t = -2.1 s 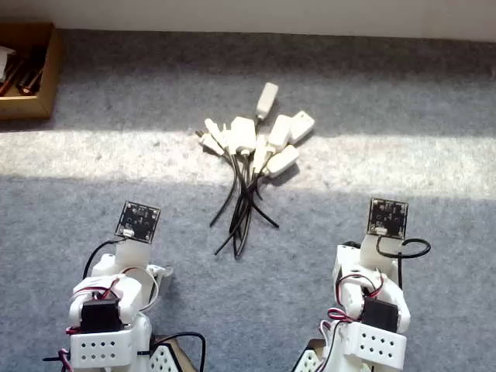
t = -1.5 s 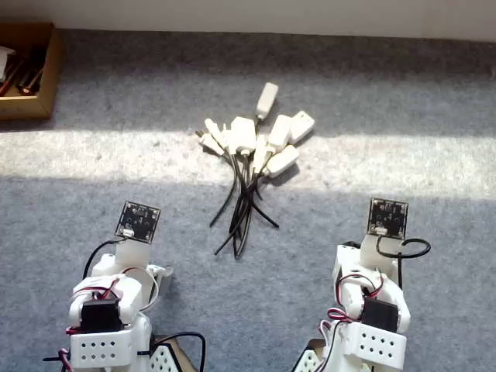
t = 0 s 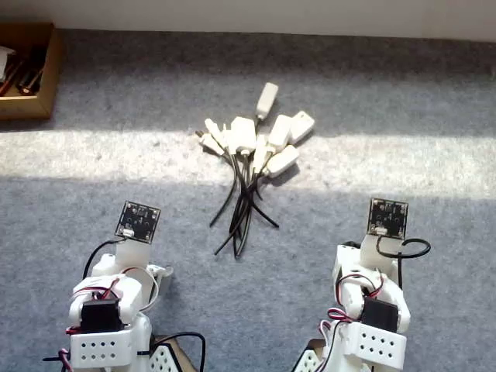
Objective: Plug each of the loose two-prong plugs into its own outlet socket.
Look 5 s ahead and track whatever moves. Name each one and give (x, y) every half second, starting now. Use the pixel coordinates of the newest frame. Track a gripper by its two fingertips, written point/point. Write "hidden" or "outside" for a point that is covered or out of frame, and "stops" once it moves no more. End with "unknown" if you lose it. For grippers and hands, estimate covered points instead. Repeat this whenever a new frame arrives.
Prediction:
white outlet socket with black cord: (243, 136) (243, 136) (243, 136) (243, 136) (243, 136) (243, 136) (241, 135) (238, 134) (235, 133) (232, 135) (210, 123)
left gripper: (133, 267)/(170, 269) (126, 258)/(163, 256) (119, 248)/(156, 243) (99, 230)/(142, 220) (118, 181)/(175, 183) (178, 142)/(232, 155) (207, 133)/(251, 147) (214, 133)/(249, 145) (221, 133)/(246, 143) (218, 134)/(243, 143) (196, 121)/(219, 133)
right gripper: (370, 262)/(378, 263) (369, 263)/(377, 263) (367, 263)/(375, 263) (368, 259)/(376, 259) (365, 265)/(373, 265) (363, 271)/(370, 271) (361, 271)/(369, 271) (358, 270)/(366, 269) stops

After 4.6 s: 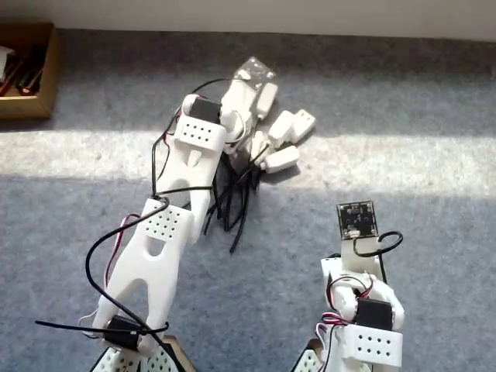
white outlet socket with black cord: (231, 135) (204, 120) (194, 171) (201, 262) hidden hidden hidden (212, 274) stops
left gripper: (218, 134)/(242, 143) (191, 118)/(214, 130) (183, 166)/(196, 184) (197, 257)/(198, 281) (199, 263)/(206, 288) (201, 262)/(217, 292) (188, 240)/(219, 273) (154, 191)/(186, 218) (145, 153)/(178, 162) (136, 189)/(169, 196) (127, 226)/(159, 229)
right gripper: (356, 269)/(363, 268) (356, 267)/(363, 267) (356, 267)/(363, 266) (356, 267)/(363, 266) (356, 267)/(363, 266) (356, 267)/(363, 266) (356, 267)/(363, 266) (356, 267)/(363, 266) (353, 255)/(362, 253) (303, 222)/(322, 220) (254, 188)/(281, 186)

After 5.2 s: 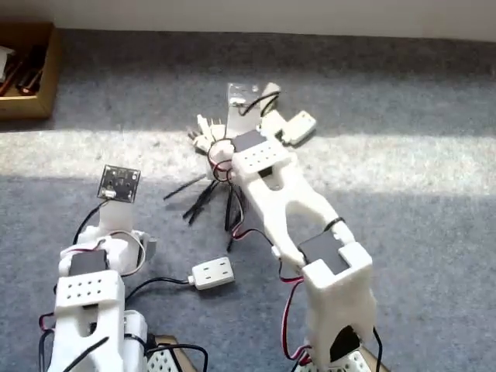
white outlet socket with black cord: (270, 126) (265, 122) (276, 119) stops
white outlet socket with black cord: hidden (279, 164) hidden (279, 163) (279, 163) (283, 161) (289, 153) (317, 176) (331, 181) stops
white two-prong plug with black cord: (205, 129) (202, 137) (205, 136) (203, 135) (203, 136) (209, 140) (242, 96) (353, 90) (391, 170) (389, 167) (381, 152)
white two-prong plug with black cord: (219, 135) hidden hidden hidden hidden hidden (263, 51) (347, 57) hidden hidden hidden
white two-prong plug with black cord: hidden hidden hidden hidden hidden hidden hidden (302, 141) (312, 148) stops
left gripper: (124, 241)/(155, 243) (119, 240)/(150, 240) (110, 240)/(144, 235) (110, 240)/(144, 233) (110, 239)/(144, 232) (110, 239)/(144, 232) (114, 240)/(149, 234) stops
right gripper: (234, 175)/(265, 172) (217, 175)/(248, 162) (229, 169)/(244, 162) (228, 168)/(240, 163) (224, 167)/(235, 163) (227, 169)/(237, 165) (258, 129)/(269, 126) (361, 126)/(372, 127) (393, 190)/(405, 194) (389, 188)/(408, 192) (379, 174)/(397, 178)

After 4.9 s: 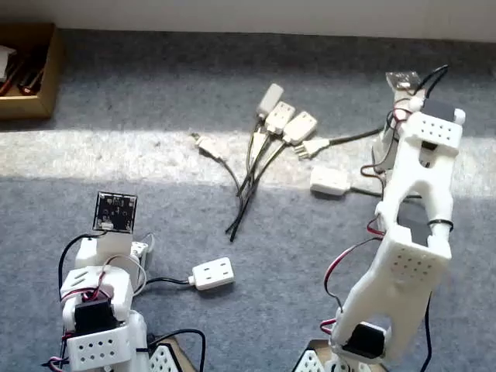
white two-prong plug with black cord: (381, 152) hidden hidden hidden hidden hidden hidden hidden hidden (370, 155) hidden
right gripper: (380, 174)/(398, 177) (374, 175)/(393, 179) (368, 177)/(389, 181) (363, 178)/(384, 182) (374, 175)/(397, 180) (381, 171)/(402, 177) (380, 174)/(399, 179) (379, 175)/(394, 179) (375, 167)/(386, 170) (332, 169)/(343, 168) (269, 209)/(280, 202)

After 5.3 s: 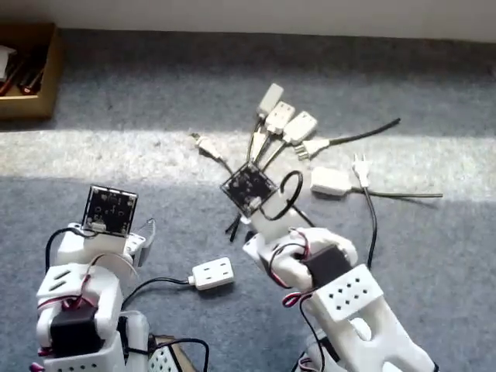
white two-prong plug with black cord: hidden hidden hidden hidden hidden (225, 228) (229, 226) (233, 230) (231, 232) (237, 232) (236, 230)
left gripper: (109, 226)/(153, 220) (124, 226)/(176, 226) (139, 226)/(199, 231) (150, 225)/(217, 234) (147, 221)/(215, 228) (145, 221)/(212, 228) (146, 221)/(210, 229) (150, 218)/(216, 224) (159, 212)/(226, 220) (163, 216)/(230, 226) (99, 218)/(167, 202)
right gripper: (253, 237)/(263, 229) (242, 242)/(252, 233) (232, 247)/(241, 238) (224, 250)/(233, 241) (223, 242)/(232, 232) (221, 235)/(230, 225) (226, 235)/(235, 224) (230, 237)/(239, 227) (228, 239)/(237, 229) (233, 239)/(242, 229) (237, 245)/(246, 235)

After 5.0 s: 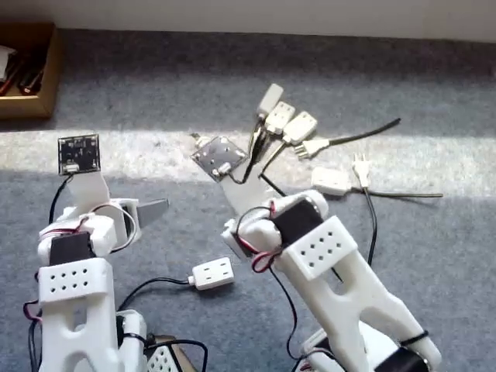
white two-prong plug with black cord: (236, 230) hidden (220, 260) (220, 259) (216, 266) stops
left gripper: (99, 218)/(167, 202) (95, 223)/(151, 204) (94, 226)/(145, 205) stops
right gripper: (237, 245)/(246, 235) (221, 255)/(230, 246) (215, 263)/(224, 254) (215, 265)/(224, 255) (211, 270)/(220, 261) (210, 274)/(220, 265) (213, 274)/(223, 265) (214, 273)/(224, 264) (215, 272)/(225, 262) (213, 273)/(224, 264) (212, 275)/(222, 266)

